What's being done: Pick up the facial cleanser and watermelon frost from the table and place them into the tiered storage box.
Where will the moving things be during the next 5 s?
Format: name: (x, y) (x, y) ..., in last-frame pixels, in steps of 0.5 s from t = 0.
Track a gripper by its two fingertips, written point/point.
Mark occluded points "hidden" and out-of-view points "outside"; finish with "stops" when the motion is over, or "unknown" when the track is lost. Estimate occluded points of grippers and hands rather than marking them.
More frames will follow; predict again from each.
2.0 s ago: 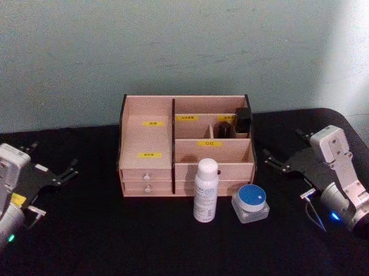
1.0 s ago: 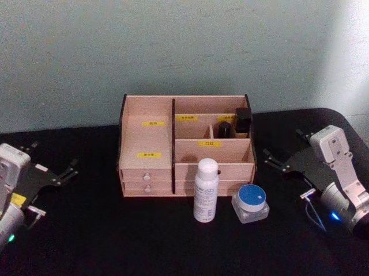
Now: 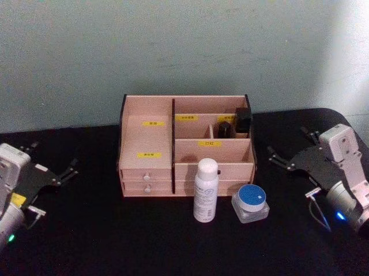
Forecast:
robot's right gripper: (271, 149)/(302, 131) (270, 144)/(303, 123) (251, 164)/(279, 136) (239, 197)/(262, 164) (226, 206)/(247, 174) (212, 202)/(232, 172) (198, 197)/(218, 168) (192, 198)/(212, 171) (191, 195)/(212, 169) (192, 194)/(212, 169) (195, 189)/(207, 173)

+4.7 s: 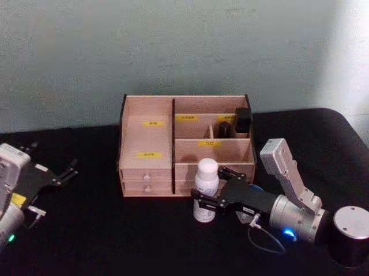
white spray bottle: (206, 191) (207, 190) (208, 189) (210, 183) (210, 160) (208, 118) (204, 111) (201, 105) (199, 108) (197, 116) (197, 121)
robot's right gripper: (193, 192)/(210, 170) (195, 189)/(207, 173) (196, 189)/(208, 173) (198, 183)/(210, 168) (198, 159)/(211, 144) (196, 116)/(210, 101) (190, 100)/(205, 87) (189, 98)/(204, 87) (187, 105)/(202, 93) (186, 115)/(200, 104) (187, 122)/(200, 110)

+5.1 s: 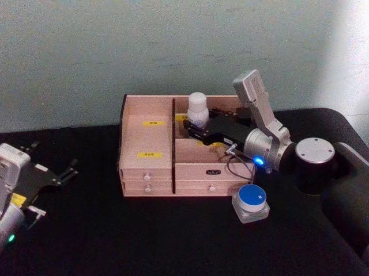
robot's right gripper: (187, 122)/(200, 110) (186, 122)/(201, 110) (182, 126)/(206, 106) (187, 115)/(212, 96) (205, 114)/(231, 95) (236, 148)/(260, 125) (251, 180)/(273, 154) (250, 198)/(272, 174) (247, 198)/(269, 175) (244, 197)/(266, 174) (243, 198)/(264, 176)

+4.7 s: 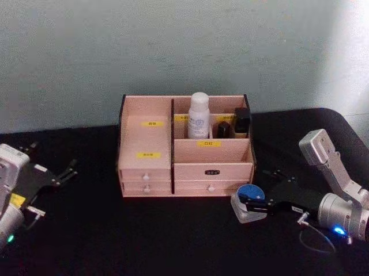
clear cream jar with blue lid: (250, 204) (248, 205) (248, 205) (248, 205) (248, 205) (248, 205) (248, 205) (248, 205) (249, 204) (247, 206) (235, 201)
robot's right gripper: (243, 197)/(265, 175) (243, 195)/(265, 173) (242, 199)/(263, 176) (242, 204)/(262, 181) (241, 207)/(261, 185) (241, 208)/(261, 185) (241, 207)/(262, 185) (241, 206)/(260, 186) (243, 204)/(258, 188) (242, 205)/(256, 188) (233, 203)/(245, 184)

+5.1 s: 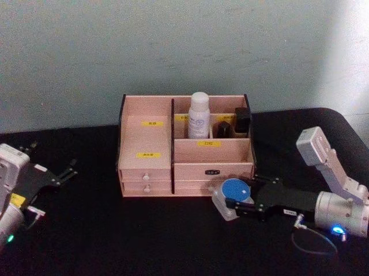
clear cream jar with blue lid: (232, 200) (206, 185) (181, 168) (163, 152) (152, 144) stops
robot's right gripper: (229, 200)/(241, 180) (203, 185)/(215, 165) (177, 168)/(190, 148) (158, 152)/(171, 133) (146, 143)/(160, 126) (144, 137)/(159, 122) (144, 137)/(159, 122) (144, 137)/(159, 122) (142, 141)/(163, 119) (147, 133)/(169, 109) (180, 155)/(200, 128)

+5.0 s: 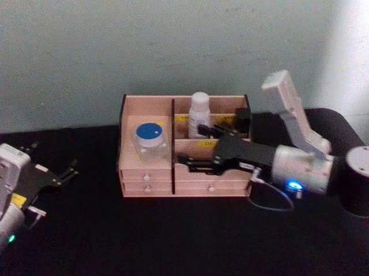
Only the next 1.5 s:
robot's right gripper: (180, 155)/(200, 128) (237, 130)/(266, 112) (274, 121)/(311, 113) (270, 138)/(306, 131)

